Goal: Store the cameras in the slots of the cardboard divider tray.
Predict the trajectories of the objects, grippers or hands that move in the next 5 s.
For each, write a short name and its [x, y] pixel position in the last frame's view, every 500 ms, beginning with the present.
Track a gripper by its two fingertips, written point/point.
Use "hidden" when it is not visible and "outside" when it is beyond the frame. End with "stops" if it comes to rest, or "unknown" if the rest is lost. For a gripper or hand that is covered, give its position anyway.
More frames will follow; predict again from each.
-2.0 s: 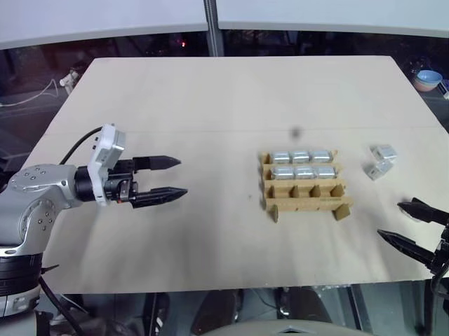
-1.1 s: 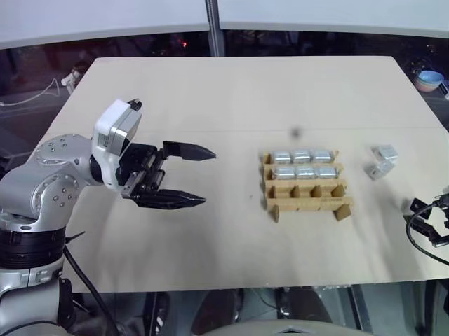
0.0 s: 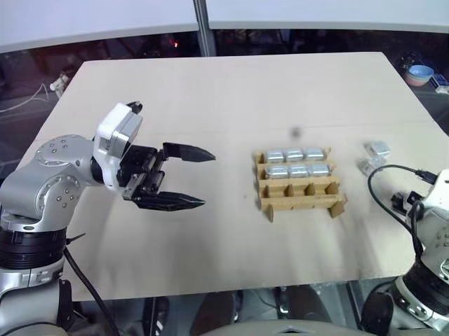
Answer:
small silver wrapped camera: [406, 203] [397, 184] [366, 155] [321, 153] [276, 151] [280, 182] [286, 181] [287, 180] [279, 181] [283, 184] [283, 190]
left gripper: [216, 158]/[206, 202] [221, 153]/[216, 192] [236, 145]/[239, 171] [257, 146]/[259, 160] [279, 147]/[280, 150] [284, 179]/[282, 185] [288, 180]/[286, 187] [290, 179]/[287, 185] [283, 178]/[280, 186] [285, 181]/[282, 189] [290, 179]/[287, 191]
right gripper: [410, 195]/[393, 201] [401, 179]/[388, 187] [371, 150]/[357, 163] [326, 143]/[315, 167] [280, 136]/[272, 171] [346, 148]/[337, 190] [352, 155]/[342, 198] [380, 144]/[374, 186] [380, 148]/[373, 192] stops

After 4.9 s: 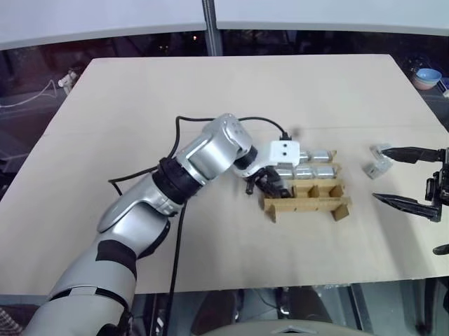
small silver wrapped camera: [378, 168] [378, 168] [379, 168] [378, 168] [375, 166] [375, 166] [375, 166] [362, 167] [328, 180] [314, 189] [309, 188]
left gripper: [286, 187]/[282, 195] [304, 150]/[309, 177] [263, 145]/[268, 173] [239, 147]/[243, 177] [239, 156]/[243, 188] [238, 162]/[241, 195] [236, 164]/[240, 198] [236, 167]/[240, 201] [234, 172]/[237, 206] [232, 176]/[236, 210] [227, 181]/[230, 215]
right gripper: [380, 151]/[372, 194] [384, 141]/[364, 176] [398, 148]/[372, 172] [396, 152]/[378, 177] [381, 151]/[379, 183] [376, 150]/[378, 181] [374, 155]/[375, 174] [361, 161]/[360, 175] [334, 172]/[329, 189] [321, 180]/[318, 197] [319, 178]/[321, 200]

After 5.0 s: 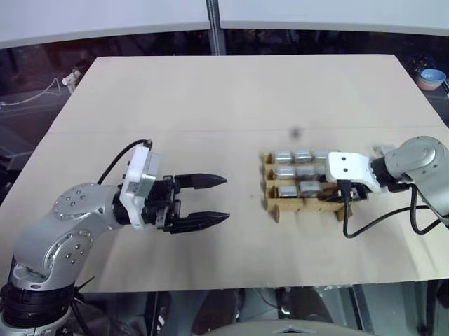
small silver wrapped camera: [385, 152] hidden [380, 148] [380, 148] [380, 148] [381, 146] [327, 156] [309, 156] [306, 151] [320, 166] [332, 182]
left gripper: [227, 181]/[230, 215] [229, 169]/[234, 203] [243, 141]/[253, 173] [240, 146]/[252, 179] [237, 149]/[248, 180] [238, 135]/[253, 158] [297, 145]/[302, 151] [311, 150]/[313, 153] [308, 147]/[311, 149] [322, 163]/[322, 168] [334, 180]/[333, 188]
right gripper: [319, 178]/[321, 200] [344, 130]/[335, 158] [400, 139]/[372, 144] [395, 142]/[367, 146] [391, 144]/[366, 149] [390, 142]/[370, 150] [327, 142]/[314, 165] [306, 140]/[294, 166] [339, 154]/[317, 186] [378, 172]/[350, 205] [394, 176]/[366, 211]

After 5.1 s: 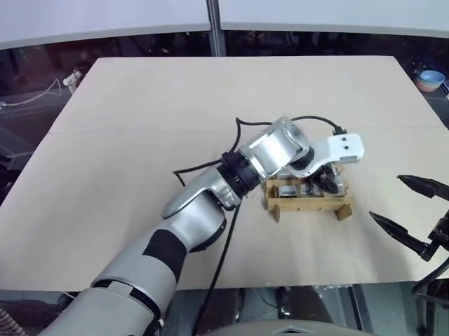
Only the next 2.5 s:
left gripper: [337, 183]/[335, 192] [336, 184]/[334, 193] [336, 184]/[334, 194] [312, 181]/[313, 193] [247, 174]/[258, 190] [183, 167]/[203, 186]
right gripper: [397, 176]/[369, 212] [418, 176]/[392, 211] [434, 170]/[413, 207] [439, 168]/[419, 205] [434, 178]/[410, 210] [429, 188]/[401, 214]

